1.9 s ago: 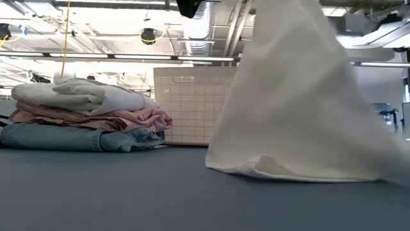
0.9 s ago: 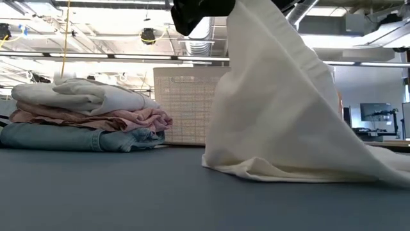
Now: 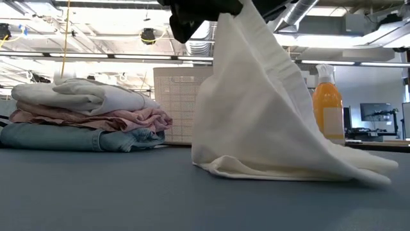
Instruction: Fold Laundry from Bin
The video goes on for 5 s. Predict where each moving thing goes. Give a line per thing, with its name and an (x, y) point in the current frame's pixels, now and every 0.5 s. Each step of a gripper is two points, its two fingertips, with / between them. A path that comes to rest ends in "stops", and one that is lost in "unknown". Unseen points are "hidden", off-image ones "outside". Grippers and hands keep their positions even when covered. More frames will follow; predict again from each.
white shorts: (264, 112) (254, 112) (247, 112) (248, 112) (245, 112) (250, 109) (237, 102) (223, 94) (215, 90) stops
robot's left gripper: (243, 16)/(244, 11) outside outside outside outside outside outside outside outside outside outside
robot's right gripper: (244, 22)/(240, 27) (332, 35)/(309, 50) (356, 87)/(328, 103) (391, 146)/(355, 161) (365, 130)/(339, 148) (357, 100)/(355, 102) outside outside (327, 5)/(327, 5) outside outside

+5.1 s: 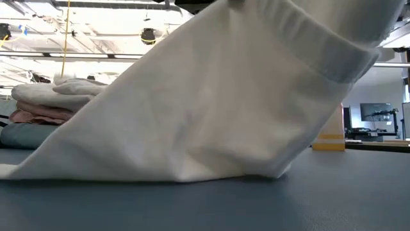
white shorts: (215, 90) (216, 89) (218, 88) (214, 86) (201, 82) (188, 78) (202, 75) (234, 72) (239, 71) (227, 72) (242, 72)

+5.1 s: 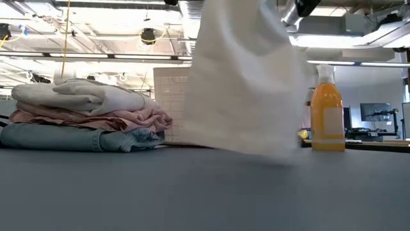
white shorts: (247, 72) (250, 64) (235, 67) (288, 135) (271, 131) (257, 132) (252, 137) (254, 136) (254, 139) (253, 142) (254, 142)
robot's left gripper: outside outside (234, 6)/(234, 6) (271, 112)/(271, 112) (259, 56)/(259, 56) (234, 102)/(234, 102) (213, 122)/(217, 122) (218, 92)/(223, 91) (232, 143)/(238, 145) (230, 146)/(236, 148) (227, 106)/(233, 107)
robot's right gripper: outside outside (250, 15)/(250, 16) (305, 107)/(302, 108) (294, 73)/(293, 75) (262, 119)/(262, 119) (256, 134)/(258, 134) (248, 123)/(251, 123) (246, 115)/(250, 116) (248, 107)/(252, 107) (247, 121)/(247, 121)

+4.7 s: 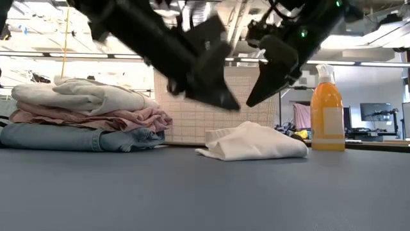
white shorts: (252, 142) (255, 142) (254, 143) (254, 144) (254, 144) (254, 144) (254, 144) (254, 144) (255, 144) (261, 144) (269, 145)
robot's left gripper: (234, 113)/(239, 114) (225, 115)/(230, 117) (212, 129)/(216, 131) (204, 113)/(208, 114) (197, 109)/(201, 109) (191, 127)/(196, 119) (197, 132)/(209, 117) (186, 147)/(204, 133) (203, 163)/(222, 148) (216, 156)/(234, 141) (231, 157)/(244, 148)
robot's right gripper: (248, 104)/(248, 104) (248, 130)/(248, 130) (246, 137)/(246, 137) (252, 101)/(253, 101) (264, 126)/(265, 126) (285, 149)/(286, 149) (285, 148)/(285, 148) (284, 148)/(285, 148) (279, 143)/(279, 143) (279, 143)/(279, 143) (286, 149)/(286, 150)

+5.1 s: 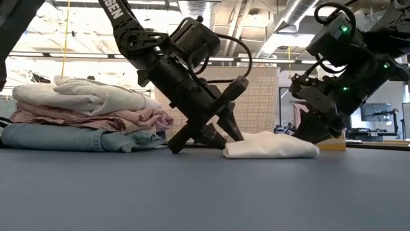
white shorts: (270, 146) (267, 127) (264, 108) (183, 45) (122, 76) (110, 84) (108, 84) (108, 84) (104, 84) stops
robot's left gripper: (231, 157)/(239, 151) (239, 147)/(239, 147) (246, 88)/(246, 88) (186, 29)/(186, 29) (120, 64)/(120, 64) (101, 87)/(102, 87) (90, 60)/(94, 60) (117, 9)/outside outside (125, 2)/outside (125, 2)/outside
robot's right gripper: (286, 150)/(286, 150) (303, 138)/(304, 138) (312, 98)/(312, 99) (314, 97)/(314, 98) (306, 86)/(306, 87) (283, 89)/(284, 90) (238, 90)/(241, 97) (161, 115)/(174, 128) (120, 142)/(133, 137) (130, 137)/(142, 126) (129, 135)/(142, 128)

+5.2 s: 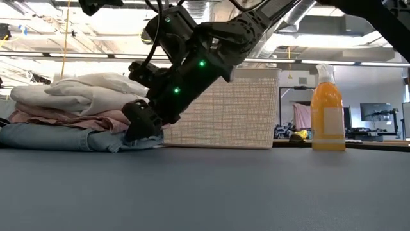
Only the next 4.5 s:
white shorts: (102, 84) (102, 85) (101, 85) (164, 75) (226, 64) (251, 60) (251, 60) (251, 60) (250, 58) (246, 51)
folded cream garment: (81, 98) (80, 99) (80, 99) (144, 92) (208, 84) (233, 81) (233, 81) (232, 81) (231, 81) (228, 76)
folded pink garment: (86, 119) (85, 119) (85, 120) (152, 116) (219, 113) (246, 111) (246, 111) (246, 112) (245, 113) (243, 110)
folded blue jeans: (78, 138) (78, 138) (77, 138) (146, 140) (215, 143) (242, 144) (242, 144) (242, 144) (241, 144) (238, 143)
robot's left gripper: (125, 3)/outside (125, 3)/outside (125, 3)/outside (124, 4)/outside (144, 35)/(147, 19) (128, 97)/(136, 82) (136, 125)/(146, 109) (156, 154)/(168, 137) (173, 151)/(185, 136) (182, 139)/(183, 138)
robot's right gripper: (128, 136)/(141, 129) (121, 136)/(136, 129) (135, 144)/(137, 143) (212, 150)/(213, 149) (328, 136)/(326, 136) outside/(390, 133) (343, 103)/(356, 128) (317, 130)/(333, 151) (288, 147)/(301, 164) (284, 146)/(287, 150)

